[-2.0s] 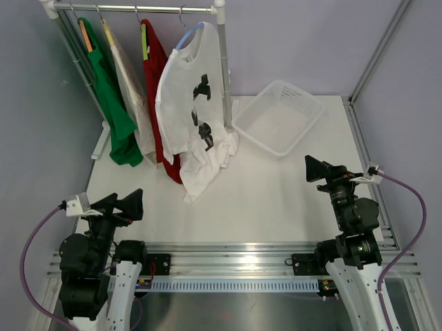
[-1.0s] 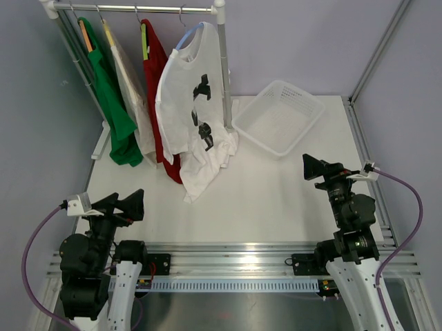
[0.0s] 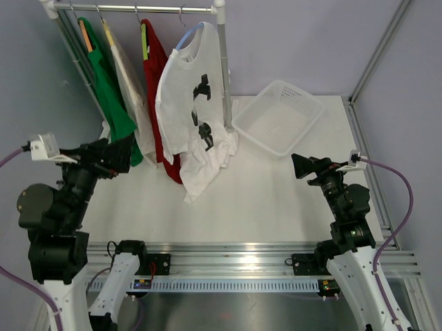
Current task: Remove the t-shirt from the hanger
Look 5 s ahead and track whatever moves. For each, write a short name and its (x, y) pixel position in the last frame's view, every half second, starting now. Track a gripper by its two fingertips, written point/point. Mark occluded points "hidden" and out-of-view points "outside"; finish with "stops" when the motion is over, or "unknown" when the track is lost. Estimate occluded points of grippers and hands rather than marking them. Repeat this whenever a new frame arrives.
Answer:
robot's left gripper: (107, 137)/(131, 134) (129, 66)/(153, 60) (146, 37)/(172, 34) (162, 22)/(187, 21) (172, 22)/(189, 21) (179, 18)/(188, 18) (182, 21)/(194, 20) (182, 24)/(189, 24) (183, 26)/(188, 26) (187, 27)/(187, 27) (186, 23)/(186, 23)

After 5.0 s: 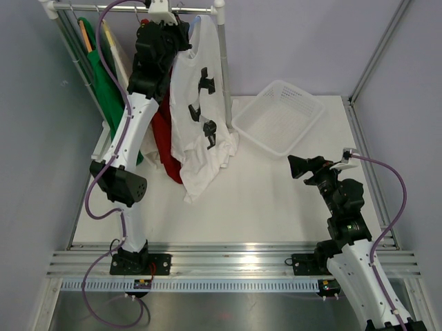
white printed t-shirt: (201, 110) (201, 110) (200, 109) (196, 116) (191, 126) (185, 162) (186, 175) (187, 181) (188, 185) stops
light blue hanger: (189, 41) (188, 41) (186, 40) (182, 57) (177, 79) (175, 130) (179, 150) (183, 157) (187, 165) (190, 170) (191, 167)
robot's left gripper: (186, 23)/(186, 23) (186, 25)/(186, 25) (182, 18)/(182, 18) (179, 33)/(179, 33) (166, 66)/(166, 66) (162, 125)/(162, 125) (160, 148)/(160, 148) (172, 153)/(172, 153) (174, 160)/(175, 160) (178, 166)/(179, 166) (180, 163)/(180, 163)
robot's right gripper: (290, 156)/(307, 159) (290, 156)/(307, 159) (289, 157)/(306, 159) (288, 157)/(305, 159) (288, 157)/(305, 159) (287, 156)/(304, 158) (279, 157)/(295, 158) (276, 157)/(291, 156) (272, 155)/(286, 155) (256, 165)/(269, 160) (250, 162)/(264, 150)

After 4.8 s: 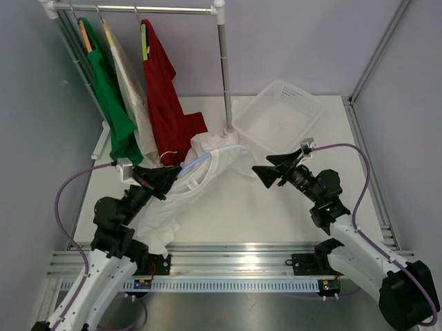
white printed t-shirt: (187, 187) (185, 183) (188, 166) (192, 164) (196, 163) (199, 162) (204, 156) (208, 153) (212, 150) stops
light blue hanger: (191, 170) (191, 158) (190, 141) (193, 139) (195, 137) (198, 135) (200, 132) (201, 133) (203, 134) stops
robot's left gripper: (180, 165)/(180, 165) (180, 151)/(180, 151) (178, 134)/(178, 134) (176, 133)/(176, 133) (177, 135)/(177, 135) (178, 137)/(178, 137) (177, 140)/(177, 140) (179, 140)/(180, 141) (179, 140)/(181, 142) (179, 137)/(185, 144) (178, 137)/(186, 145)
robot's right gripper: (253, 166)/(267, 156) (231, 151)/(245, 137) (194, 179)/(201, 155) (183, 163)/(191, 139) (182, 136)/(195, 128) (192, 122)/(200, 122) (193, 120)/(193, 120) (194, 120)/(194, 120) (195, 123)/(195, 123) stops

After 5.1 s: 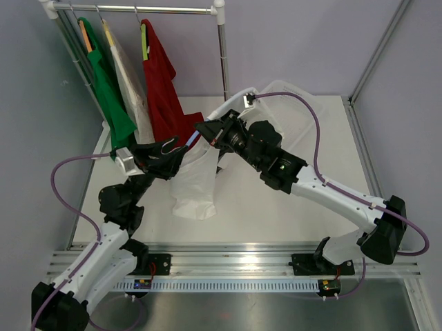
white printed t-shirt: (213, 150) (213, 150) (213, 150) (207, 152) (206, 153) stops
light blue hanger: (204, 136) (205, 135) (205, 134) (198, 135) (196, 134) (193, 134) (193, 133) (193, 133) (192, 132) (191, 132) (194, 135)
robot's left gripper: (179, 137)/(187, 145) (183, 139)/(187, 143) (186, 142)/(186, 142) (183, 141)/(183, 141) (179, 139)/(179, 139) stops
robot's right gripper: (197, 124)/(197, 124) (198, 123)/(198, 123) (198, 122)/(199, 123) (191, 126)/(209, 123) (211, 146)/(233, 131) (232, 140)/(258, 127) (237, 137)/(263, 127) (237, 146)/(261, 131) (232, 149)/(256, 132) (230, 158)/(252, 138) (213, 179)/(224, 154)

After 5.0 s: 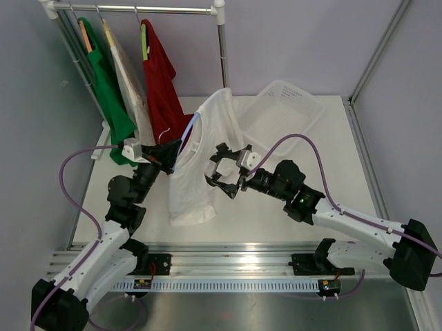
white printed t-shirt: (204, 155) (204, 157) (205, 158) (205, 159) (207, 157) (209, 152) (208, 151) (201, 164) (200, 165) (204, 164) (207, 163)
light blue hanger: (194, 135) (196, 136) (197, 136) (198, 137) (200, 138) (201, 137) (202, 135) (198, 141) (198, 141) (200, 145) (202, 150)
robot's left gripper: (179, 139)/(180, 139) (181, 140)/(181, 140) (182, 142)/(182, 142) (183, 142)/(183, 142) (184, 143)/(184, 143) (185, 144)/(185, 144) (186, 139)/(186, 139) (188, 141)/(188, 141) (187, 142)/(187, 142) (185, 146)/(186, 147) (190, 154)/(190, 154)
robot's right gripper: (212, 180)/(223, 155) (193, 187)/(198, 163) (177, 188)/(180, 163) (177, 173)/(177, 173) (180, 154)/(180, 154) (190, 140)/(194, 136) (201, 137)/(216, 123) (205, 131)/(224, 117) (211, 125)/(223, 118) (224, 115)/(224, 115) (249, 116)/(249, 116)

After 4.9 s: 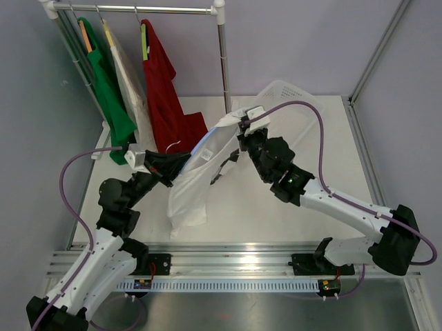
white printed t-shirt: (207, 163) (214, 164) (216, 166) (214, 170) (212, 170) (215, 179) (215, 178) (216, 178) (218, 180) (219, 179) (220, 175)
light blue hanger: (202, 150) (206, 153) (206, 149) (204, 138) (201, 121) (184, 109) (158, 125) (160, 140) (163, 140) stops
robot's left gripper: (189, 152)/(189, 153) (189, 159)/(189, 159) (185, 158)/(186, 158) (185, 149)/(186, 150) (185, 129)/(185, 129) (169, 112)/(169, 112) (143, 125)/(143, 125) (148, 136)/(148, 136) (153, 137)/(153, 137) stops
robot's right gripper: (241, 119)/(241, 119) (266, 115)/(266, 115) (265, 122)/(265, 122) (234, 153)/(234, 153) (227, 166)/(227, 166) (226, 163)/(226, 163) (233, 156)/(233, 156) (225, 164)/(233, 153) (217, 186)/(224, 167) (209, 195)/(216, 177) (218, 188)/(218, 188)

